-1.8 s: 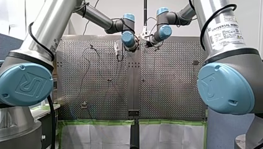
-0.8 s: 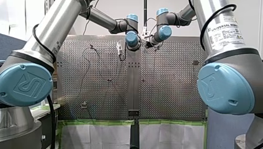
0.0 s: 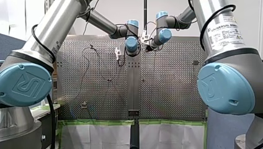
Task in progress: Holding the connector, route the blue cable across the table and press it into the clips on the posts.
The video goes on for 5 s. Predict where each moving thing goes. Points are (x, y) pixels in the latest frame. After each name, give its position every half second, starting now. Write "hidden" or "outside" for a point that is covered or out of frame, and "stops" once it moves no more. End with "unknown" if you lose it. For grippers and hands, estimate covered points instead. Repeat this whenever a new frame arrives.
blue cable with connector: (104, 69) (105, 69) (105, 70) (106, 71) (107, 71) (108, 72) (108, 72) (109, 72) stops
robot's left gripper: (133, 53) (133, 59) (132, 65) (134, 81) (135, 82) (136, 83) (137, 81) (137, 83) (135, 82) (136, 84) (136, 80)
robot's right gripper: (147, 49) (148, 60) (148, 67) (150, 74) (153, 80) (157, 80) (157, 79) (160, 82) (161, 79) (162, 79) (164, 79)

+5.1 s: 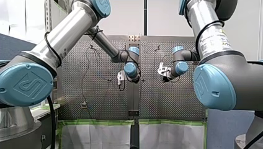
robot's left gripper: (137, 79) (145, 76) (154, 72) (154, 79) (152, 79) (152, 79) (154, 83) (155, 79) (154, 79) (155, 73) (152, 61)
robot's right gripper: (164, 79) (165, 79) (167, 78) (167, 77) (166, 77) (166, 77) (166, 77) (166, 77) (166, 76) (166, 69) (166, 57)

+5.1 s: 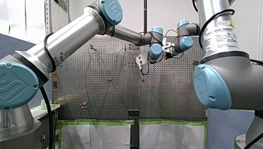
robot's left gripper: (152, 59) (152, 54) (151, 49) (153, 52) (156, 53) (153, 50) (151, 50) (152, 51) (152, 53) (155, 49) (150, 41)
robot's right gripper: (166, 56) (167, 50) (166, 46) (167, 46) (167, 44) (167, 45) stops

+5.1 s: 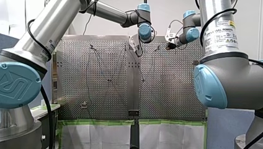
robot's left gripper: (148, 38) (143, 31) (138, 23) (134, 17) (137, 32) (146, 52) (139, 71) (133, 88) (125, 104) (122, 105) (122, 105)

